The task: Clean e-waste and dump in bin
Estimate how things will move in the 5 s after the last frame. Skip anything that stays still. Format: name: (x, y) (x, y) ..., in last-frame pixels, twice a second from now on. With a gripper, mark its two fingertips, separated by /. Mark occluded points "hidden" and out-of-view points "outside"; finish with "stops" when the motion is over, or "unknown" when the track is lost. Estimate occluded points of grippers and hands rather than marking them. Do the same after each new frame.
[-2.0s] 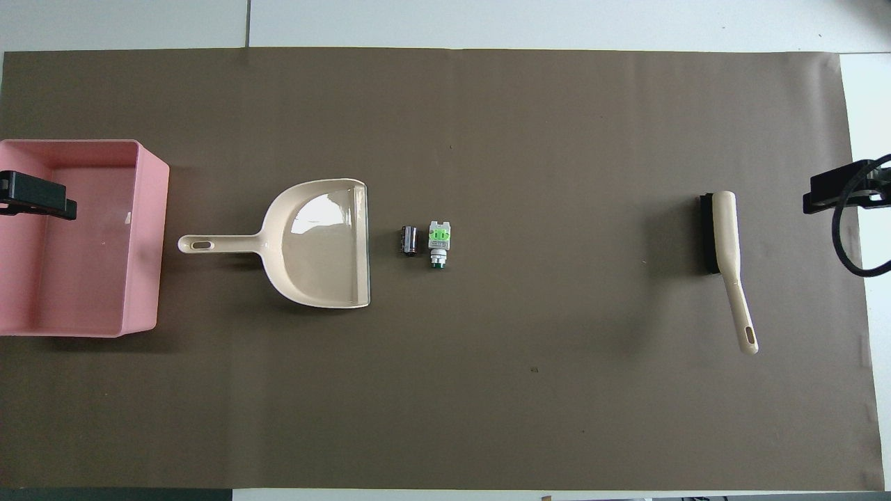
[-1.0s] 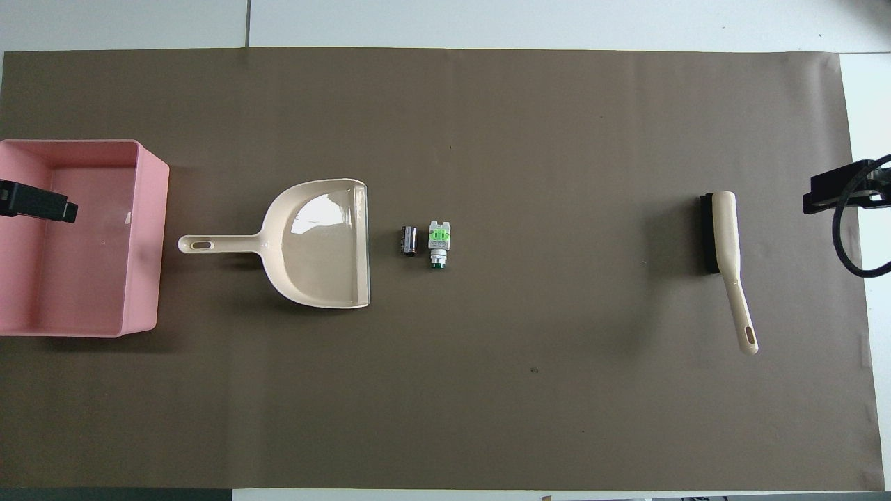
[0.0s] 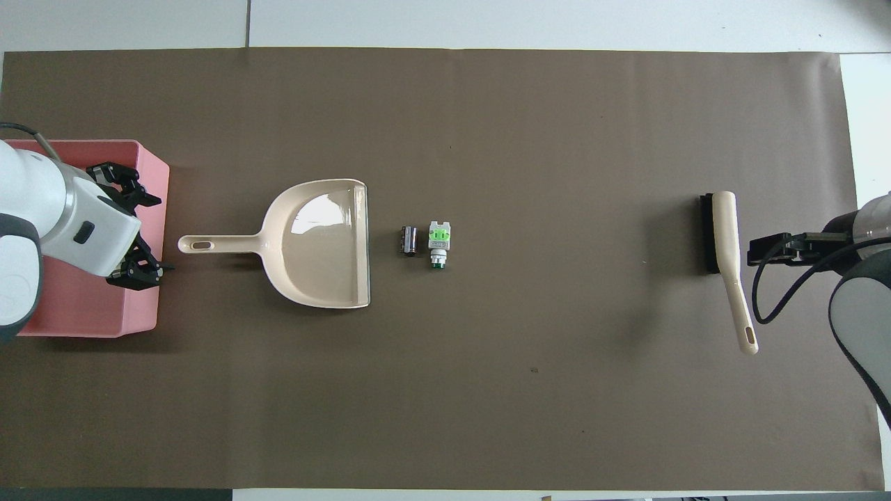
beige dustpan: (298, 244) (298, 244) (298, 244) (298, 244) (298, 244) (289, 236) (287, 226) (313, 224) (326, 232) stops
beige hand brush with black bristles: (728, 262) (728, 262) (728, 262) (727, 262) (726, 262) (701, 255) (642, 249) (549, 266) (491, 272) (453, 278) (410, 278)
black cylindrical capacitor: (409, 239) (409, 239) (409, 239) (409, 239) (409, 239) (409, 239) (409, 239) (409, 239) (409, 239) (400, 240) (369, 242)
white and green push-button switch: (439, 244) (439, 244) (439, 244) (439, 244) (439, 244) (439, 244) (439, 244) (439, 244) (439, 244) (425, 246) (391, 251)
robot's left gripper: (158, 261)/(144, 200) (197, 271)/(195, 215) (233, 275)/(227, 224) (245, 281)/(239, 232) (244, 269)/(241, 241) (234, 251)/(232, 233) (222, 236)/(220, 218) (258, 226)/(259, 208) (264, 232)/(266, 215) stops
robot's right gripper: (822, 260)/(756, 255) (786, 281)/(732, 281) (764, 292)/(714, 294) (756, 296)/(713, 297) (745, 299)/(722, 300) (734, 299)/(720, 300) (661, 286)/(645, 287) (566, 309)/(551, 311) (508, 309)/(494, 311) (478, 315)/(464, 317) (408, 326)/(394, 328)

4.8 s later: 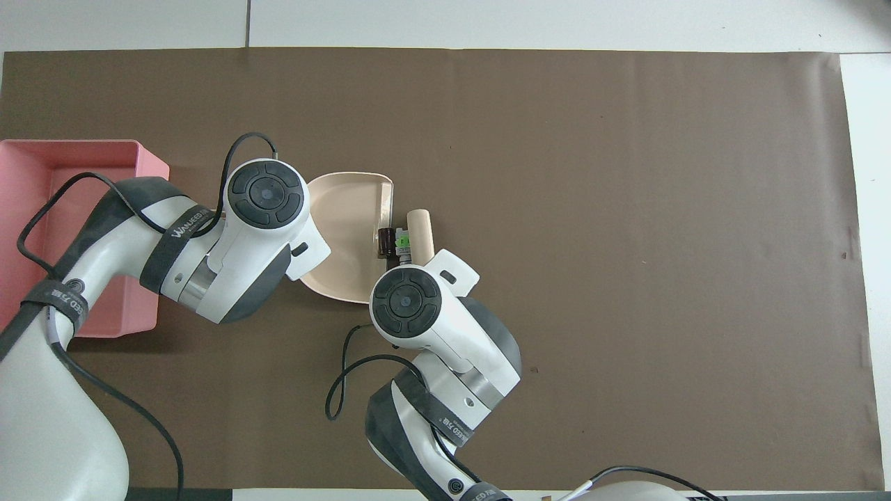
beige dustpan: (330, 237) (327, 238) (321, 238) (285, 229) (177, 214) (55, 205) (0, 209) (0, 224) (0, 228) hidden (58, 232)
beige hand brush with black bristles: (423, 278) (384, 277) (413, 263) (545, 231) (693, 227) (744, 251) (737, 262) stops
black cylindrical capacitor: (387, 242) (334, 242) (304, 242) (271, 235) (167, 223) hidden hidden hidden (66, 263) (46, 257) hidden
white and green push-button switch: (405, 249) (364, 256) (342, 256) (313, 245) (211, 232) (84, 227) (11, 228) (0, 234) hidden (125, 284) (125, 284)
robot's left gripper: (266, 234)/(268, 217) (266, 238)/(268, 221) (262, 239)/(264, 222) (235, 231)/(237, 213) (106, 223)/(105, 203) outside outside outside outside outside outside
robot's right gripper: (438, 320)/(424, 322) (381, 325)/(367, 326) (390, 318)/(375, 319) (565, 275)/(547, 274) (740, 271)/(723, 272) (770, 297)/(756, 297) (756, 303)/(741, 304) (755, 304)/(739, 305) (757, 303)/(737, 305) (789, 286)/(735, 290) (860, 215)/(790, 217)

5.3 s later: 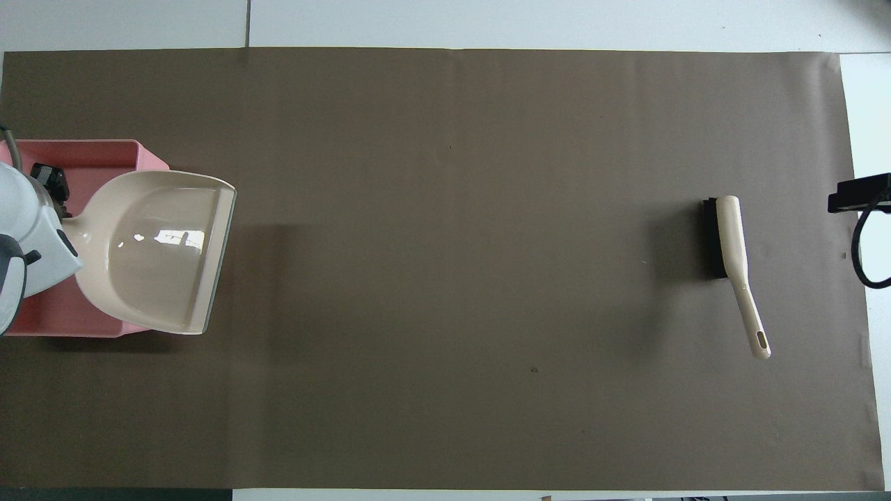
beige dustpan: (131, 249) (253, 261) (279, 262) stops
robot's left gripper: (48, 236)/(54, 215) (189, 255)/(193, 236) (218, 253)/(221, 236) (222, 259)/(225, 242) (217, 266)/(220, 231) (189, 277)/(160, 229) (158, 276)/(108, 243) (88, 243)/(20, 238) (18, 220)/outside (15, 218)/outside (28, 220)/outside
robot's right gripper: outside/(841, 201) outside/(872, 208) outside/(858, 207) outside/(836, 208) outside/(835, 210) outside/(826, 211) outside/(810, 216) stops

